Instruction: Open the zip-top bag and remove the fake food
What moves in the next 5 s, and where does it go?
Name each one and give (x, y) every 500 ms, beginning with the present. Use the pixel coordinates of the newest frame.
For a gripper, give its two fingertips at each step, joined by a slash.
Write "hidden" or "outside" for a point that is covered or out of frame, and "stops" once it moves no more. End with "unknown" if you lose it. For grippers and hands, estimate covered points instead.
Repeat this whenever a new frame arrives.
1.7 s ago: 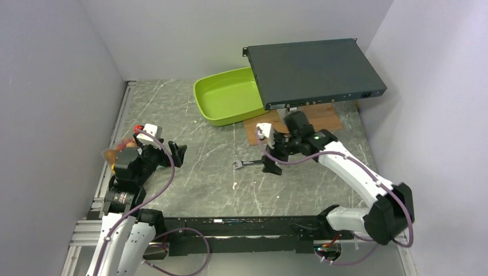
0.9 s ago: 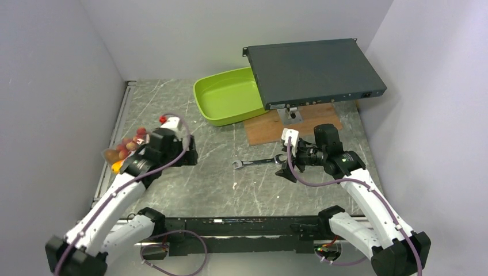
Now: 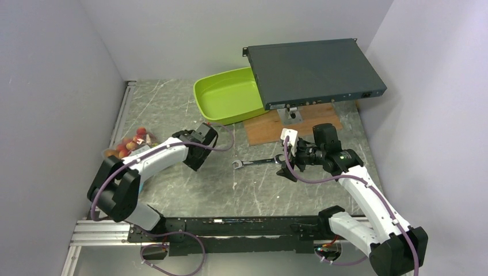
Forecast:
clear zip-top bag of fake food: (128, 156) (128, 156) (154, 156) (172, 164) (197, 181) (228, 179) (252, 174) (255, 176) (256, 178) stops
robot's left gripper: (173, 153)/(189, 164) (171, 154)/(175, 161) (184, 149)/(185, 150) (198, 161)/(198, 161) (207, 162)/(207, 162) (238, 158)/(238, 158) (260, 158)/(261, 159) (269, 159)/(269, 159) (270, 159)/(271, 159) (274, 166)/(274, 167) (263, 150)/(271, 170)
robot's right gripper: (277, 173)/(283, 151) (278, 174)/(284, 152) (278, 177)/(283, 155) (280, 191)/(278, 167) (280, 198)/(273, 174) (276, 183)/(268, 158) (276, 185)/(269, 160) (274, 184)/(269, 159) (274, 183)/(269, 159) (271, 171)/(270, 165) (270, 168)/(270, 168)

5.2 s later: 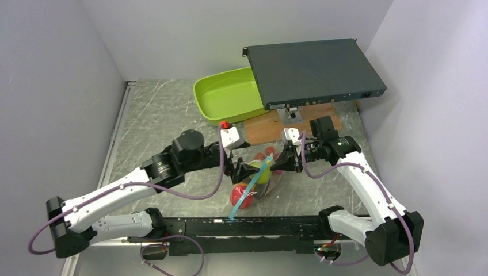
robot's left gripper: (250, 146)/(259, 169) (251, 166)/(259, 180) (250, 165)/(255, 173) (249, 167)/(249, 167) (246, 166)/(246, 166) (258, 175)/(258, 175) (256, 161)/(259, 178) (260, 147)/(267, 172) (267, 158)/(267, 158) (262, 160)/(262, 160) (267, 165)/(267, 165)
robot's right gripper: (270, 168)/(270, 168) (270, 165)/(270, 164) (270, 164)/(269, 164) (269, 164)/(269, 164) (271, 174)/(267, 158) (270, 172)/(267, 161) (268, 168)/(268, 168) (269, 164)/(269, 164) (269, 164)/(269, 164) stops

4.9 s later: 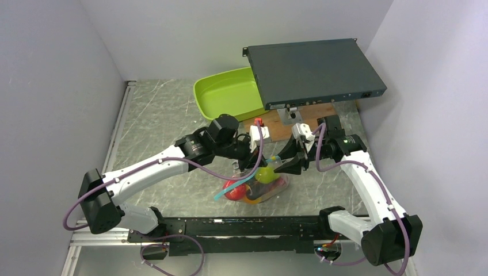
robot's left gripper: (267, 165)/(267, 165) (265, 160)/(267, 170) (268, 145)/(274, 167) (274, 154)/(274, 156) (272, 157)/(272, 157) (268, 160)/(268, 160) (263, 162)/(263, 162) (258, 163)/(258, 163) (253, 162)/(253, 162) (248, 161)/(248, 161) (244, 162)/(244, 162)
robot's right gripper: (274, 170)/(272, 161) (273, 165)/(273, 165) (273, 163)/(273, 163) (273, 162)/(273, 162) (273, 162)/(273, 162) (273, 162)/(273, 162) (273, 162)/(272, 162) (273, 162)/(273, 161) (274, 161)/(274, 160) stops

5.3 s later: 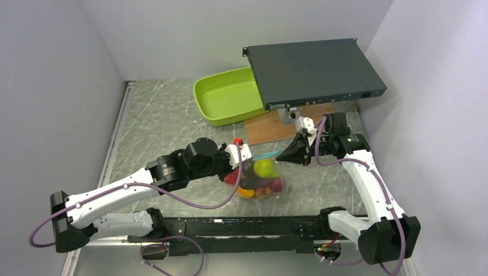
robot's left gripper: (242, 162)/(242, 162) (239, 162)/(239, 162) (237, 162)/(237, 162) (236, 162)/(236, 162) (232, 164)/(232, 164) (225, 165)/(225, 165) (218, 165)/(218, 165) (213, 164)/(213, 164) (217, 138)/(230, 159) (240, 142)/(248, 157) (245, 150)/(250, 157)

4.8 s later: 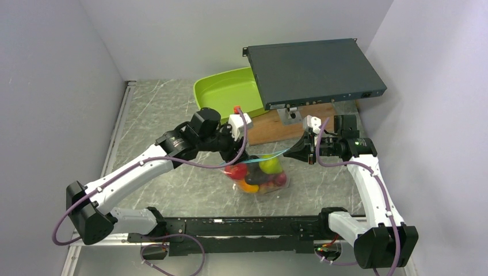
clear zip-top bag of fake food: (257, 173) (257, 172) (240, 166) (195, 153) (181, 148) (188, 157) (191, 160) (191, 159) (191, 159) (191, 160) (195, 163)
robot's left gripper: (244, 147)/(250, 158) (248, 154)/(249, 156) (240, 150)/(240, 150) (191, 127)/(191, 127) (177, 128)/(177, 128) (196, 155)/(196, 155) (202, 154)/(202, 154) (203, 157)/(203, 157) (199, 155)/(199, 155) (200, 157)/(200, 157) (203, 158)/(203, 158)
robot's right gripper: (284, 154)/(284, 154) (284, 154)/(284, 154) (283, 160)/(284, 148) (282, 163)/(283, 143) (271, 170)/(269, 152) (224, 154)/(223, 149) (211, 164)/(211, 163) (204, 161)/(207, 158) (207, 161)/(207, 152) (213, 162)/(211, 150) (205, 163)/(204, 150)

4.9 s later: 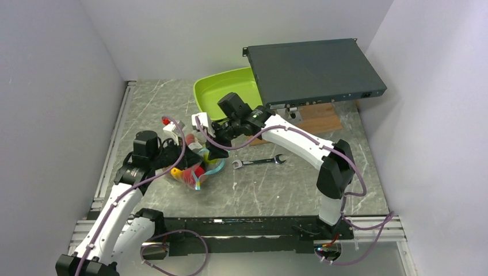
clear zip-top bag of fake food: (194, 162) (201, 165) (221, 171) (276, 163) (297, 150) (289, 157) stops
robot's left gripper: (203, 158)/(203, 158) (203, 159)/(203, 159) (192, 142)/(203, 152) (199, 144)/(208, 153) (210, 149)/(217, 158) (248, 158)/(256, 170) (266, 148)/(274, 160) (265, 149)/(275, 164) (261, 142)/(275, 160) (260, 143)/(277, 156) (260, 138)/(274, 147)
robot's right gripper: (208, 160)/(206, 146) (204, 159)/(204, 157) (221, 156)/(221, 155) (265, 138)/(266, 138) (296, 131)/(296, 130) (277, 145)/(277, 145) (274, 151)/(275, 150) (274, 155)/(274, 155) (272, 158)/(272, 158) stops

